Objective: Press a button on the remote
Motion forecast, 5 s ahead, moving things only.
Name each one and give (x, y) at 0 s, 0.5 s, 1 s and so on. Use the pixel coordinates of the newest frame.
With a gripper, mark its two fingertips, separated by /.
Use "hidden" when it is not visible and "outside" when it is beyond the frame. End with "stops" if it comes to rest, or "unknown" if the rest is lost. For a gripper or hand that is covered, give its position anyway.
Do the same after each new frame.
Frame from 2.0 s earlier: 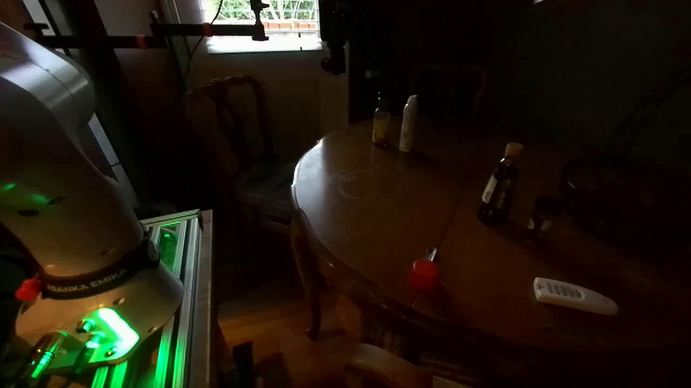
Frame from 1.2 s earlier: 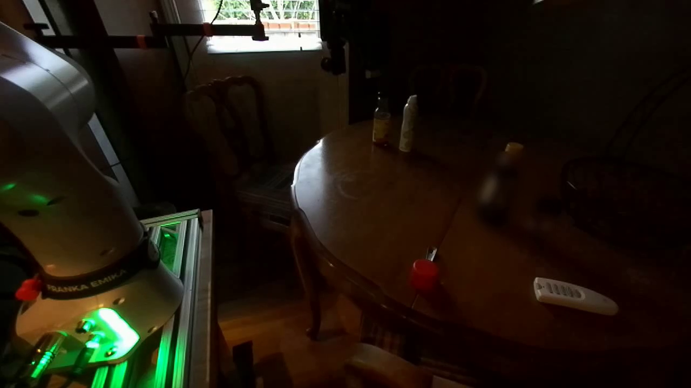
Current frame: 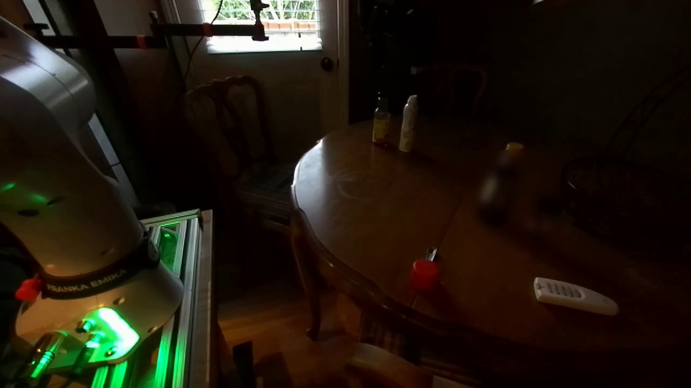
gripper: (414, 89)/(382, 68) (521, 122)/(484, 95) (571, 165)/(534, 132) (577, 190)/(546, 155) (589, 242)/(578, 223) (590, 261)/(590, 260) (578, 281)/(578, 281) (565, 277)/(565, 277) stops

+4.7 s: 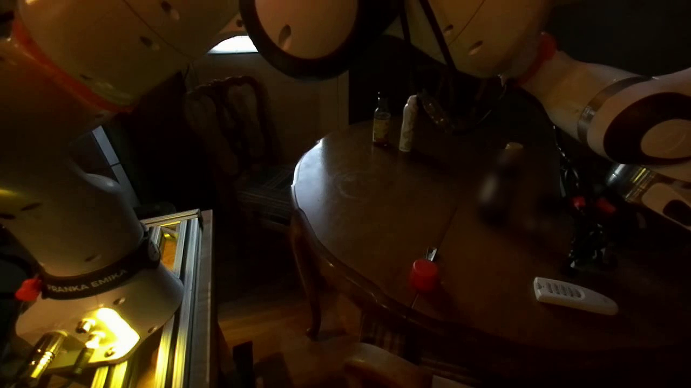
gripper: (568, 276)/(568, 276) (568, 283)/(568, 282) (571, 290)/(571, 290) (571, 289)/(571, 289) (567, 292)/(567, 291) (567, 291)/(567, 291) (570, 290)/(570, 289) (571, 292)/(571, 291) (569, 293)/(569, 293) (561, 296)/(561, 296) (560, 293)/(560, 293)

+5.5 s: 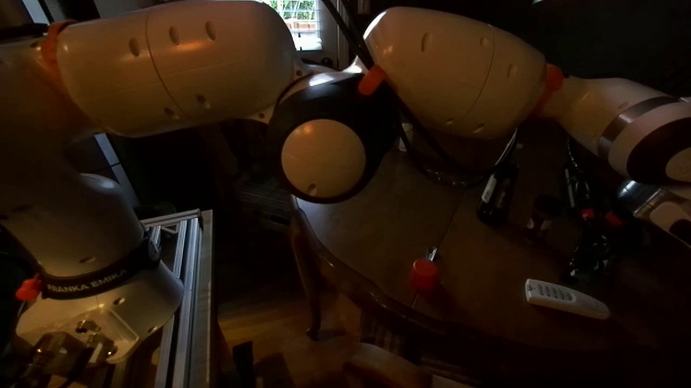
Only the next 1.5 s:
gripper: (567, 284)/(567, 284) (607, 273)/(595, 256) (649, 245)/(606, 210) (654, 245)/(599, 208)

